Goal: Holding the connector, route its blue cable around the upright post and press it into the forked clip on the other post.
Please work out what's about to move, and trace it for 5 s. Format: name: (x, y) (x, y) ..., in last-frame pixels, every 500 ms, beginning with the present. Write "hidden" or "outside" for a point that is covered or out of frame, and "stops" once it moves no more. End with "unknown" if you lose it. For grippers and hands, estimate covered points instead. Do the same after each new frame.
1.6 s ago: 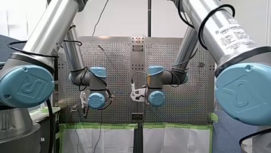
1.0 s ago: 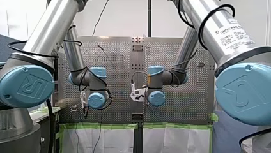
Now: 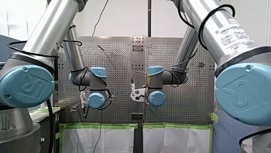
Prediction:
robot's left gripper: (106, 93) (106, 93) (106, 93) (106, 93) (106, 93) (106, 93) (106, 93) (106, 93) (107, 93) (107, 92) (109, 86)
robot's right gripper: (145, 90) (145, 90) (145, 90) (145, 90) (145, 90) (145, 90) (145, 90) (145, 90) (142, 97) stops

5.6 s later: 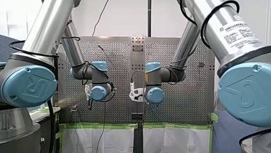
blue cable with connector: (107, 99) (104, 93) (101, 88) (98, 82) (95, 74) (91, 68) (88, 65) (88, 67) (87, 68) (87, 71) (88, 73)
robot's left gripper: (111, 86) (104, 85) (102, 75) (100, 64) (96, 50) (91, 37) (87, 35) (90, 37) (85, 41) (87, 48) (90, 53)
robot's right gripper: (145, 94) (151, 82) (150, 65) (145, 53) (141, 47) (139, 43) (137, 36) (135, 36) (137, 39) (138, 42) (139, 48)

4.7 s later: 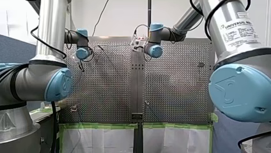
blue cable with connector: (88, 72) (89, 73) (90, 74) (91, 74) (92, 74) (94, 75) (97, 76) (99, 77) (102, 78) (104, 79) (105, 81)
robot's left gripper: (89, 51) (92, 57) (95, 61) (94, 61) (96, 61) (93, 63) stops
robot's right gripper: (139, 44) (140, 51) (140, 60) (141, 67) (143, 72) (148, 84) (159, 92) (169, 98) (171, 104) (173, 112) (171, 120)

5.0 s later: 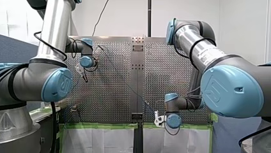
robot's left gripper: (94, 63) (93, 63) (93, 63) (93, 63) (93, 63) (93, 64) (91, 65) (88, 65) (85, 65) (82, 65) (83, 62)
robot's right gripper: (171, 120) (172, 132) (173, 130) (172, 118) (172, 112) (168, 112) (167, 113) stops

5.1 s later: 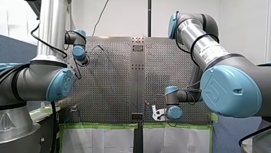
robot's left gripper: (84, 62) (85, 60) (84, 58) (80, 52) (84, 41) (90, 40) (90, 39) (90, 40) (88, 41) (88, 42) (89, 45)

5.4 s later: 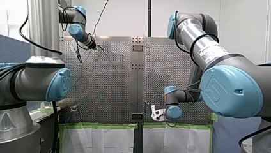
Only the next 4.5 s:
blue cable with connector: (104, 82) (104, 82) (104, 82) (103, 80) (103, 77) (103, 76) (103, 77) (103, 78) (104, 79) (104, 80)
robot's left gripper: (93, 47) (92, 51) (91, 53) (90, 48) (90, 40) (92, 36) (93, 39) (94, 43) (95, 47) (94, 51)

